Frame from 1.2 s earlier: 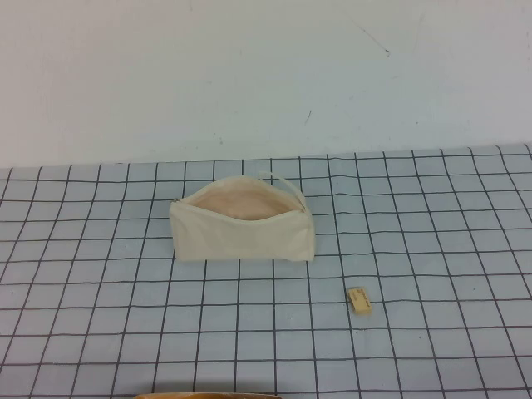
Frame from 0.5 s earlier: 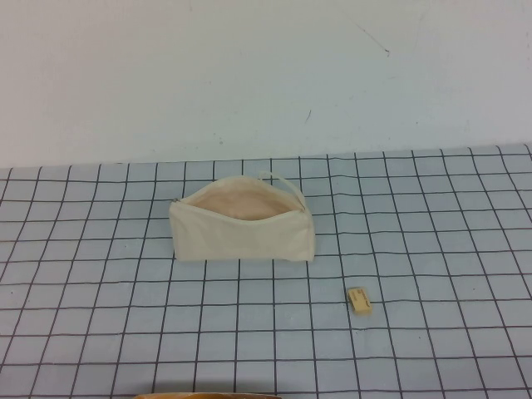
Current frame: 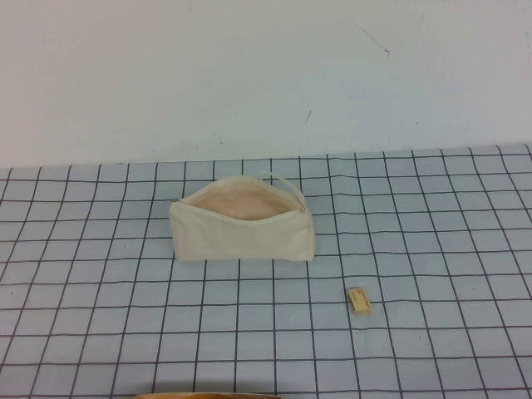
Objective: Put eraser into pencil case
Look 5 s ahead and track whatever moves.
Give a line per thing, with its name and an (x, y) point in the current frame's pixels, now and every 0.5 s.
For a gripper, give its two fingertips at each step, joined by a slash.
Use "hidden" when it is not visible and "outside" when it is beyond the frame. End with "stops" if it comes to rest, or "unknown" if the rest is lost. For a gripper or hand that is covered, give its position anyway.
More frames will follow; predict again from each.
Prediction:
small yellow eraser: (360, 301) (360, 301) (360, 301) (360, 301) (360, 301) (361, 300) (365, 296) (368, 293) (335, 233) (258, 176) hidden
black robot gripper: outside outside outside outside outside (378, 301)/(395, 307) (368, 296)/(383, 297) (358, 291)/(371, 287) (319, 229)/(330, 222) (246, 169)/(258, 166) (252, 143)/(260, 138)

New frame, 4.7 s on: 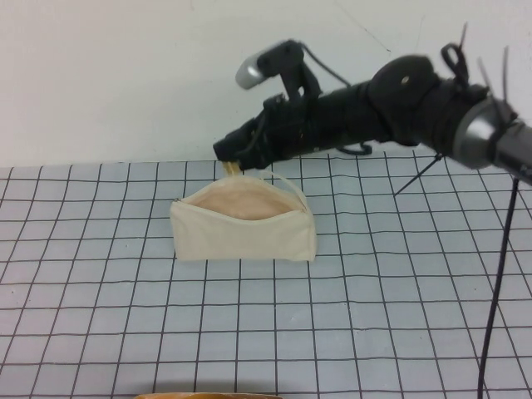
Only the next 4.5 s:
black robot gripper: (222, 159)/(234, 158) (272, 132)/(278, 124) (322, 106)/(321, 90) (352, 90)/(347, 70) outside outside outside outside outside outside

